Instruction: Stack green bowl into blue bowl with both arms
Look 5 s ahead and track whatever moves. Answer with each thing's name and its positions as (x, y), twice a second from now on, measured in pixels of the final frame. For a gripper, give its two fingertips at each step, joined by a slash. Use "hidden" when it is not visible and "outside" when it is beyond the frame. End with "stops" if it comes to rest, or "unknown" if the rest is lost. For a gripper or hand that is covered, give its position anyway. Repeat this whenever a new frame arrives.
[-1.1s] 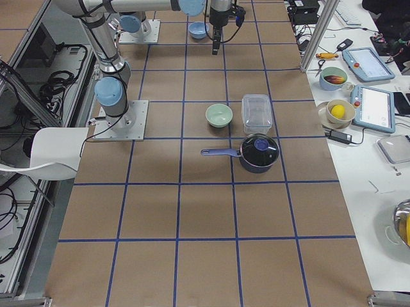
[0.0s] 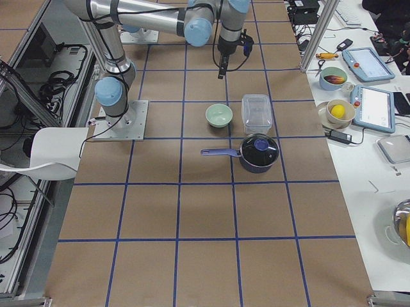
green bowl: (219, 115) (219, 115) (219, 115) (219, 115) (219, 115) (227, 107) (230, 96) (233, 72) (233, 55) (231, 52) (233, 58)
blue bowl: hidden (198, 30) (205, 33) (213, 36) (220, 40) hidden hidden hidden hidden (233, 63) (233, 63)
left gripper: outside (199, 35)/(199, 32) (206, 38)/(206, 35) (214, 41)/(214, 39) (222, 44)/(222, 42) (232, 60)/(232, 58) (233, 63)/(233, 61) (233, 55)/(233, 52) (229, 44)/(229, 41) (225, 36)/(225, 33) outside
right gripper: (220, 79)/(220, 75) (223, 116)/(223, 111) (221, 123)/(221, 119) (220, 125)/(220, 121) (218, 127)/(218, 124) (226, 120)/(226, 117) (230, 109)/(230, 106) (233, 82)/(233, 80) (232, 65)/(232, 62) (231, 61)/(231, 59) (231, 65)/(231, 63)

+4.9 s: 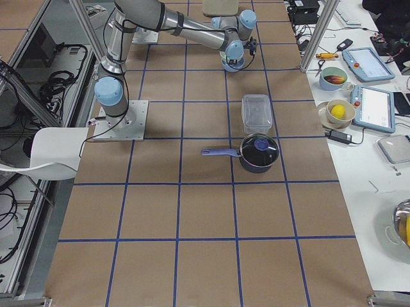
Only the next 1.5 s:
right gripper: (231, 65)/(231, 63) (232, 66)/(232, 63) (228, 65)/(228, 61) (218, 59)/(218, 56)

